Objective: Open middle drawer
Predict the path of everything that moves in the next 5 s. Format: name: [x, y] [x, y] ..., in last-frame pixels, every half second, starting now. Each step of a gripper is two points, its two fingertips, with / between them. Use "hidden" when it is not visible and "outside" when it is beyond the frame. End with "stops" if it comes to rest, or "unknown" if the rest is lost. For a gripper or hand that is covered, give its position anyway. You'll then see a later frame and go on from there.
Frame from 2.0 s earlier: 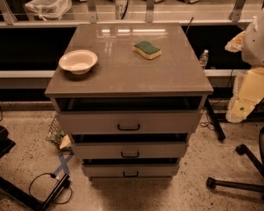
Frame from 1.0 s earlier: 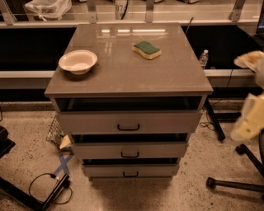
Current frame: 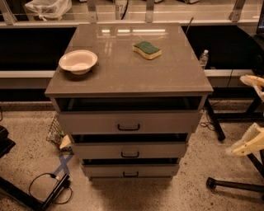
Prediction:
robot gripper: [241, 78]/[227, 152] [221, 99]/[204, 166] [200, 120]/[180, 181] [184, 136]/[163, 191] [177, 141]/[155, 192] [183, 150]/[162, 197] [183, 152]/[164, 196] [177, 150]/[160, 194] [172, 148]/[156, 190] [167, 143]/[153, 182] [166, 136]/[153, 174]

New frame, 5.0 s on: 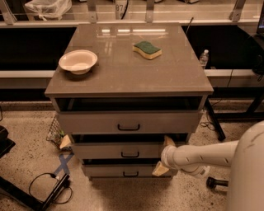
grey drawer with black handle: [130, 145] [130, 145] [130, 145] [130, 148] [130, 149] [130, 152] [130, 154] [130, 156] [130, 157] stops
robot gripper: [166, 136]/[153, 174] [163, 139]/[155, 164] [159, 142]/[156, 155] [160, 144]/[157, 156] [160, 145]/[157, 157] [161, 150]/[159, 164] [162, 152]/[160, 165] [163, 155]/[160, 167] [164, 158]/[161, 170] [165, 160]/[161, 173] [165, 161]/[162, 174]

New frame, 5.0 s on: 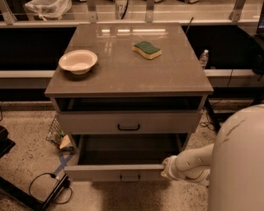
grey drawer with black handle: [130, 159] [130, 160] [130, 164] stops
robot gripper: [165, 161]/[162, 174] [165, 162]/[162, 175] [166, 171]/[163, 183] [166, 171]/[163, 183] [166, 171]/[163, 183] [167, 167]/[162, 187] [170, 156]/[160, 201] [168, 161]/[160, 195] [166, 168]/[161, 187] [168, 171]/[164, 183] [168, 171]/[165, 183]

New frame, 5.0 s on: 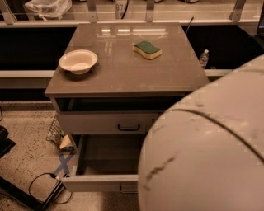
robot gripper: [168, 171]/[165, 183] [169, 171]/[165, 183] [172, 171]/[168, 183] [174, 170]/[170, 182] [174, 169]/[170, 181] [174, 169]/[171, 181] [175, 169]/[172, 181] [174, 170]/[171, 181] [171, 172]/[168, 182] [169, 175]/[166, 186] [169, 181]/[166, 191]

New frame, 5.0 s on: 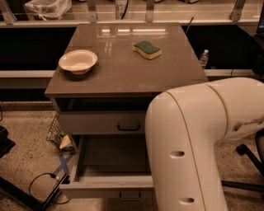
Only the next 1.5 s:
grey drawer with black handle: [130, 170] [130, 174] [130, 177] [130, 179]
robot gripper: [169, 181]/[166, 191] [169, 187]/[167, 197] [170, 193]/[167, 202] [170, 197]/[167, 206]

